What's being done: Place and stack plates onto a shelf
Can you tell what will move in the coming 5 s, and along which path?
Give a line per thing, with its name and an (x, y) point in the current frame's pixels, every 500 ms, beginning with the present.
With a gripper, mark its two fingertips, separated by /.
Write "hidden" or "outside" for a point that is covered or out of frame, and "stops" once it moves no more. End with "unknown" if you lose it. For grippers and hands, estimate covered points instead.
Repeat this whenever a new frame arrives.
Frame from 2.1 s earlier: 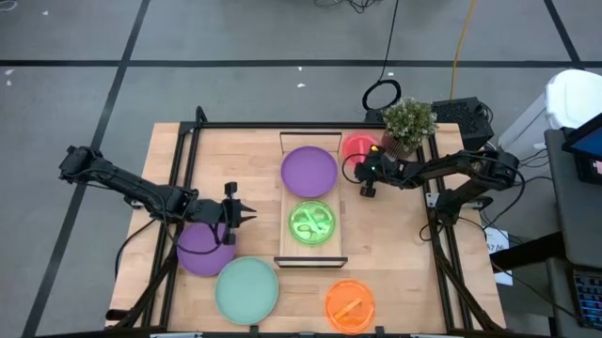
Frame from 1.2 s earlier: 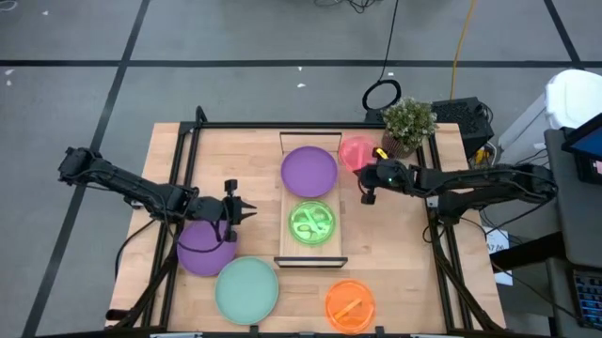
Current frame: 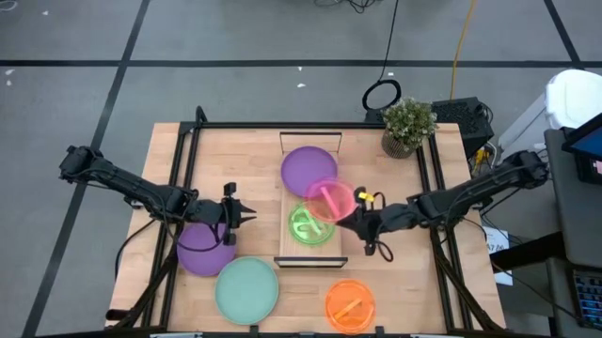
pink translucent plate: (329, 200) (323, 207) (317, 214) (311, 221) stops
purple plate: (206, 248) (206, 248) (206, 248) (206, 248) (206, 248) (206, 248) (207, 247) (207, 246) (206, 245) (205, 241) (207, 234)
robot's left gripper: (256, 213)/(256, 217) (256, 215)/(256, 220) (255, 220)/(255, 225) (254, 222)/(254, 227) (252, 222)/(252, 227) (242, 232)/(242, 236) (224, 260)/(223, 265) (211, 274)/(210, 279) (204, 277)/(204, 282) (204, 270)/(204, 278) (207, 262)/(207, 278)
robot's right gripper: (336, 221)/(336, 221) (330, 235)/(330, 235) (328, 242)/(328, 242) (323, 238)/(323, 238) (325, 242)/(323, 239) (329, 235)/(327, 231) (344, 223)/(342, 218) stops

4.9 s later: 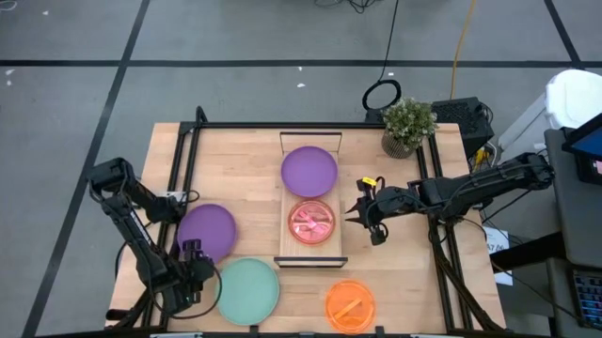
purple plate: (207, 234) (208, 233) (207, 229) (206, 221) (237, 195) (269, 172) (299, 175) (308, 170) stops
robot's left gripper: (207, 263)/(207, 278) (205, 255)/(205, 270) (207, 260)/(207, 265) (205, 247)/(205, 247) (228, 224)/(227, 225) (255, 198)/(255, 198) (279, 195)/(278, 197) (289, 188)/(288, 190) (293, 185)/(292, 186) (299, 181)/(296, 190) (293, 177)/(293, 191)
robot's right gripper: (345, 219)/(344, 214) (345, 219)/(344, 214) (345, 219)/(344, 214) (345, 219)/(344, 214) (347, 219)/(346, 215) (353, 215)/(352, 210) (354, 214)/(354, 209) (354, 214)/(353, 209) (354, 214)/(353, 209) (356, 219)/(355, 214) (364, 245)/(363, 240)

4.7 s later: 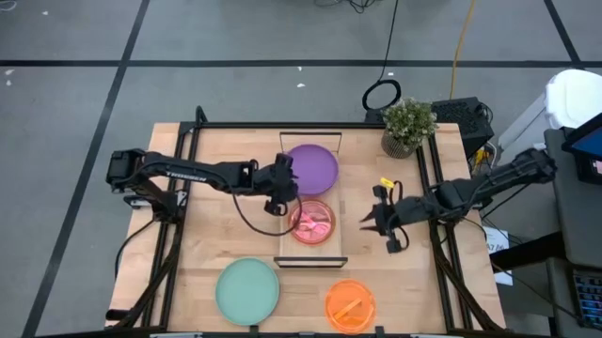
orange translucent plate: (350, 306) (350, 306) (350, 306) (350, 306) (350, 306) (351, 305) (348, 300) (347, 298) (348, 303) (346, 293) (337, 255)
robot's left gripper: (298, 177)/(295, 189) (289, 182)/(289, 196) (281, 202)/(282, 216) (279, 214)/(281, 229) (278, 219)/(281, 233) (278, 219)/(281, 234) (278, 219)/(281, 234) (278, 219)/(281, 234) (278, 219)/(281, 233) (276, 222)/(278, 237) (271, 224)/(273, 239)
robot's right gripper: (360, 228)/(359, 223) (365, 259)/(364, 254) (369, 287)/(367, 283) (378, 300)/(375, 295) (381, 307)/(373, 301) (376, 307)/(371, 305) (372, 306)/(372, 306) (372, 311)/(372, 311) (376, 317)/(376, 317) (375, 308)/(375, 308) (361, 275)/(361, 275)

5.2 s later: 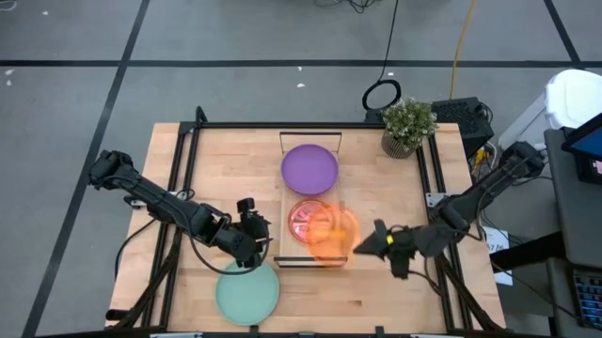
orange translucent plate: (333, 236) (323, 225) (314, 218) (312, 222) stops
robot's left gripper: (271, 224)/(272, 238) (267, 223)/(269, 238) (264, 225)/(266, 239) (264, 224)/(266, 238) (264, 224)/(266, 238) (264, 224)/(266, 238) (261, 234)/(263, 248) (245, 273)/(245, 289) (237, 303)/(232, 320) (229, 315)/(223, 330) (228, 315)/(225, 323)
robot's right gripper: (354, 252)/(354, 252) (342, 231)/(342, 231) (336, 230)/(336, 230) (330, 234)/(330, 234) (329, 236)/(328, 235) (329, 229)/(326, 226) (343, 224)/(341, 219) (357, 230)/(355, 223) (358, 236)/(357, 230) stops

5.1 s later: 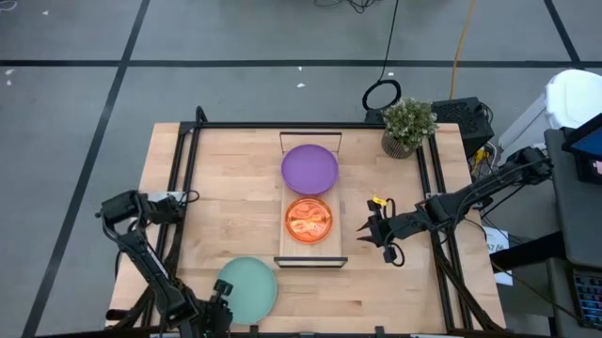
teal plate: (245, 290) (244, 269) (242, 248) (256, 224) (281, 199) (305, 174) (309, 168) (309, 160) stops
robot's left gripper: (230, 314)/(227, 320) (231, 302)/(231, 302) (226, 286)/(226, 287) (238, 243)/(238, 243) (270, 214)/(269, 215) (286, 200)/(285, 201) (292, 193)/(292, 193) (295, 184)/(294, 185) (299, 181)/(297, 184) (297, 177)/(295, 186) (284, 178)/(284, 188)
robot's right gripper: (357, 238)/(355, 232) (356, 234)/(354, 228) (354, 235)/(353, 229) (352, 236)/(351, 229) (351, 234)/(350, 227) (351, 231)/(350, 227) (351, 229)/(351, 229) (351, 229)/(351, 229) (351, 229)/(351, 229) (353, 225)/(353, 225) (353, 195)/(353, 195)

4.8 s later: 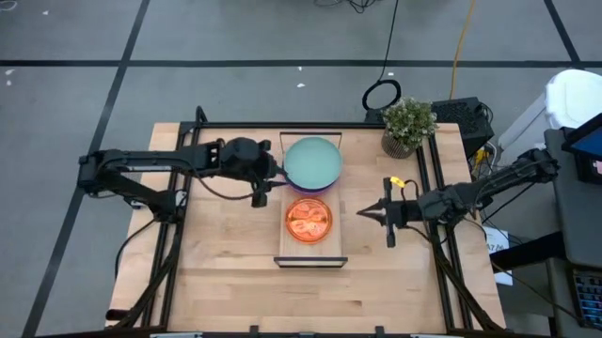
robot's left gripper: (288, 174)/(287, 183) (284, 187)/(283, 197) (277, 191)/(277, 200) (277, 190)/(277, 199) (282, 189)/(282, 198) (264, 195)/(264, 202) (250, 199)/(250, 200) (248, 203)/(248, 204) (246, 205)/(246, 206) (242, 204)/(242, 206) (238, 204)/(238, 205)
robot's right gripper: (357, 212)/(357, 212) (342, 172)/(342, 172) (344, 156)/(344, 156) (341, 158)/(341, 158) (340, 164)/(340, 164) (349, 184)/(349, 184) (357, 199)/(357, 199) (364, 208)/(364, 208) (367, 207)/(367, 207) (371, 206)/(371, 206) (375, 205)/(375, 205)

